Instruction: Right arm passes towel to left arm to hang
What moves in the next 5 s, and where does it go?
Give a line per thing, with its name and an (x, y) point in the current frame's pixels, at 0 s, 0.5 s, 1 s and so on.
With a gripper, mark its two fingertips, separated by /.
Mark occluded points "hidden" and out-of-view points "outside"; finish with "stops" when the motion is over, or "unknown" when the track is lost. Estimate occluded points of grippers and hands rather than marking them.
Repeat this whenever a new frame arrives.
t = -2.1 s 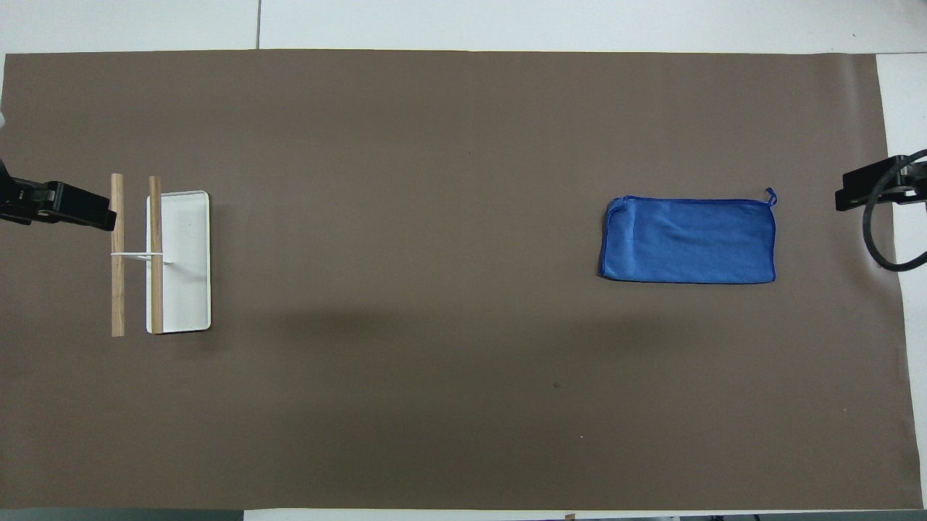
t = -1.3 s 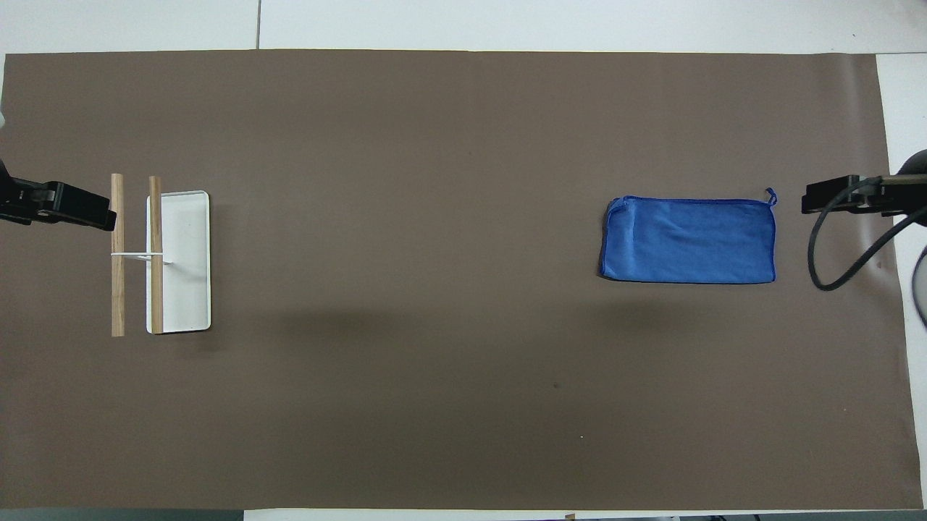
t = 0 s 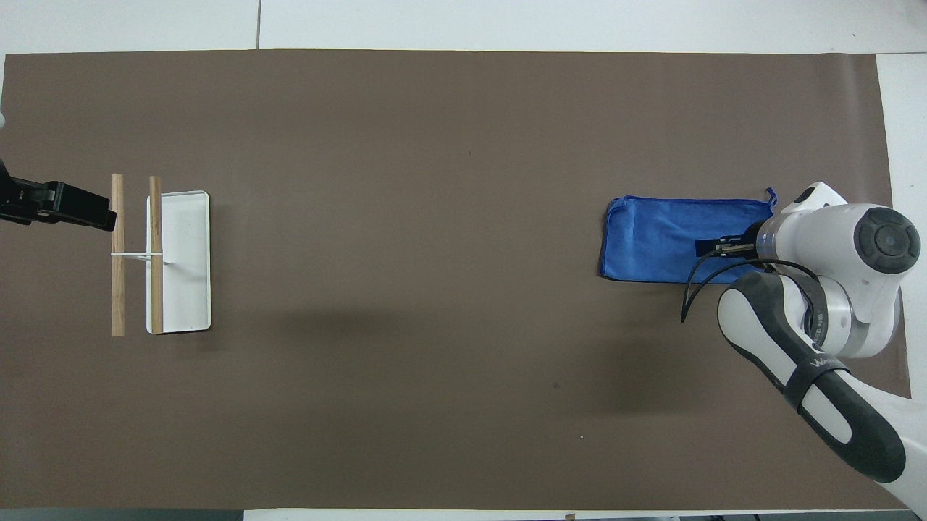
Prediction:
blue towel: (690, 240) (693, 240) (683, 231) (642, 207) (510, 195) (397, 211) (341, 215) (323, 210) (320, 204) (310, 211) (313, 202)
robot's left gripper: (108, 221)/(30, 216) (108, 221)/(30, 216) (108, 221)/(30, 216) (108, 221)/(30, 217) (108, 222)/(31, 218) (134, 219)/(61, 222) (207, 204)/(160, 253) (257, 221)/(240, 291) (271, 202)/(275, 274) (292, 204)/(302, 268) (298, 226)/(299, 232)
robot's right gripper: (751, 243)/(701, 246) (726, 246)/(715, 246) (726, 228)/(724, 228) (649, 205)/(647, 205) (500, 190)/(499, 189) (397, 201)/(395, 199) (345, 197)/(344, 195) (330, 183)/(329, 181) (330, 181)/(329, 178) (316, 191)/(315, 189) (316, 191)/(315, 189)

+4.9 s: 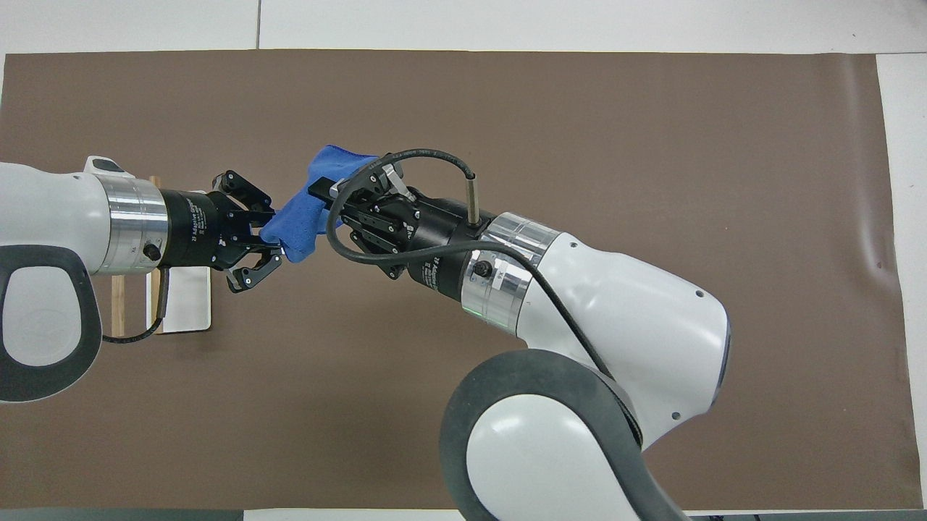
blue towel: (314, 201) (309, 204) (334, 226) (307, 235) (248, 221) (184, 222) (137, 220) (123, 225) (121, 231) (127, 236) (146, 239)
robot's left gripper: (297, 220)/(301, 241) (288, 223)/(288, 224) (282, 218)/(282, 219) (250, 213)/(250, 214) (216, 203)/(216, 204) (131, 194)/(131, 195) (70, 197)/(70, 198) (43, 211)/(42, 212) (30, 219)/(30, 221) (41, 238)/(40, 241) (38, 232)/(28, 281)
robot's right gripper: (316, 191)/(315, 189) (317, 190)/(317, 188) (395, 169)/(379, 126) (549, 151)/(501, 121) (724, 191)/(658, 183) (894, 255)/(808, 237) outside/(897, 252) outside/(860, 250) outside/(864, 239) outside/(851, 239) outside/(852, 239)

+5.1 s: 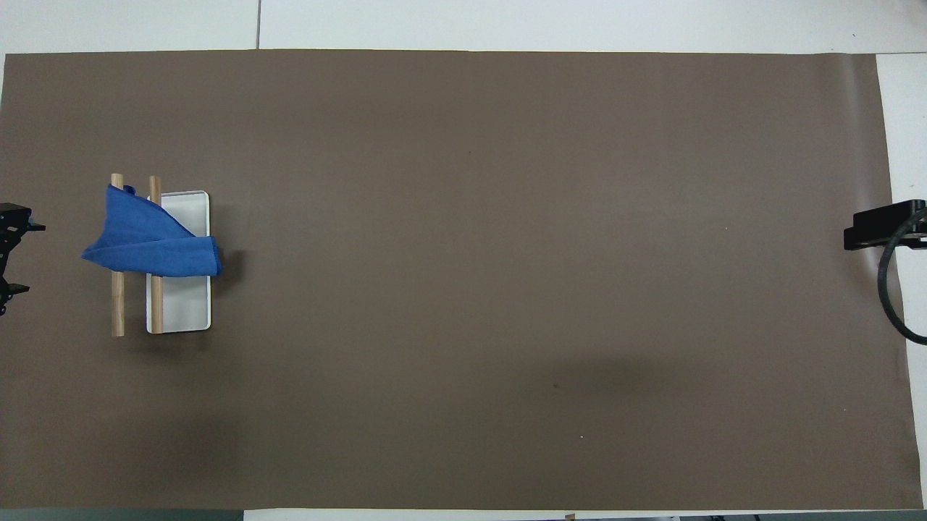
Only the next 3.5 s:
robot's left gripper: (37, 229)/(24, 284) (83, 198)/(43, 246) (169, 188)/(113, 222) (155, 196)/(84, 214) (135, 225)/(58, 226) (128, 236)/(53, 240) stops

